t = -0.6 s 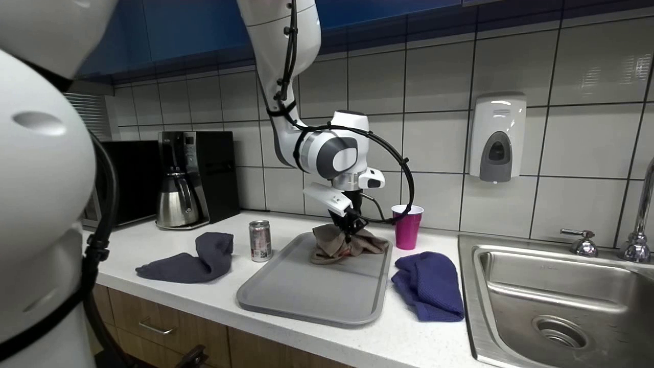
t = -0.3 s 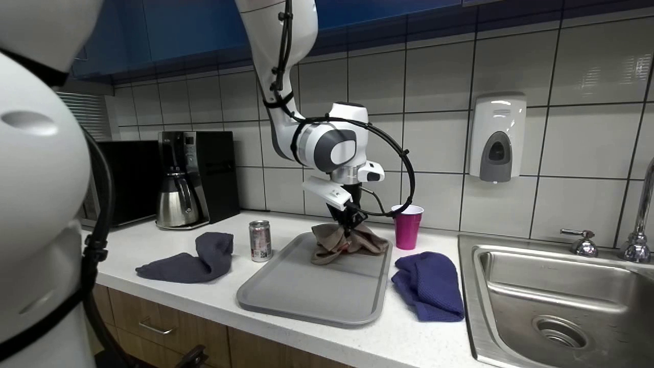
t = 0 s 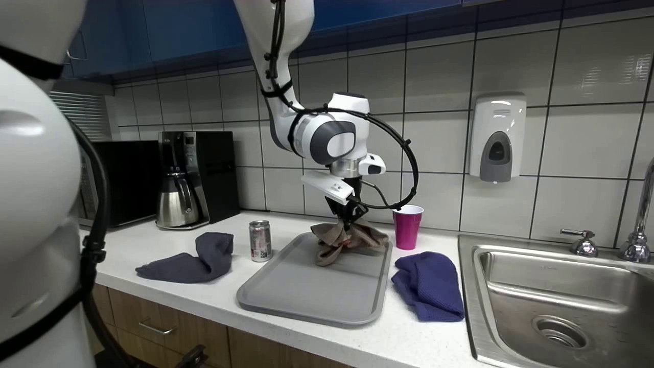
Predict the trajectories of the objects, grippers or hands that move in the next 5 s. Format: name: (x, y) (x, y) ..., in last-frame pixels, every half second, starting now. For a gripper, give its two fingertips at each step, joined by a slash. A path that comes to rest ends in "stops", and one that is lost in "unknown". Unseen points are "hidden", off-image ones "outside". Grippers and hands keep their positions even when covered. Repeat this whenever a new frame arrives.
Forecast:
brown cloth: (345, 239) (340, 234) (334, 229) (324, 224) (314, 219) (307, 216) (304, 215) (301, 215) (292, 215) (284, 217) (278, 226)
gripper: (345, 230)/(344, 230) (341, 221)/(339, 220) (333, 218)/(331, 217) (324, 213)/(322, 212) (311, 207)/(310, 206) (305, 204)/(304, 204) (301, 204)/(300, 204) (297, 201)/(295, 201) (288, 200)/(286, 200) (280, 200)/(278, 200) (273, 203)/(271, 203)

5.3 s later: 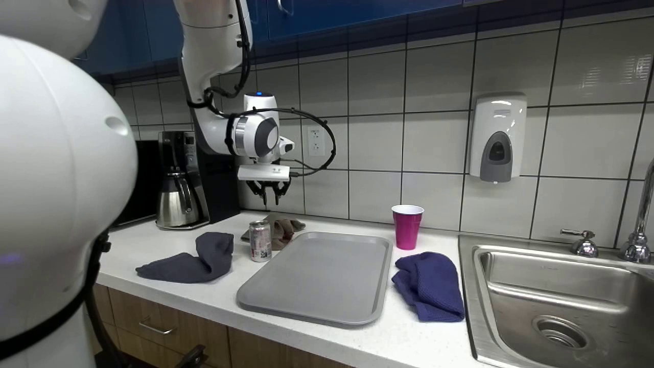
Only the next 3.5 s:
gripper: (276, 203)/(266, 203) (289, 200)/(264, 201) (297, 202)/(271, 202) (306, 204)/(279, 204) (309, 203)/(281, 203) stops

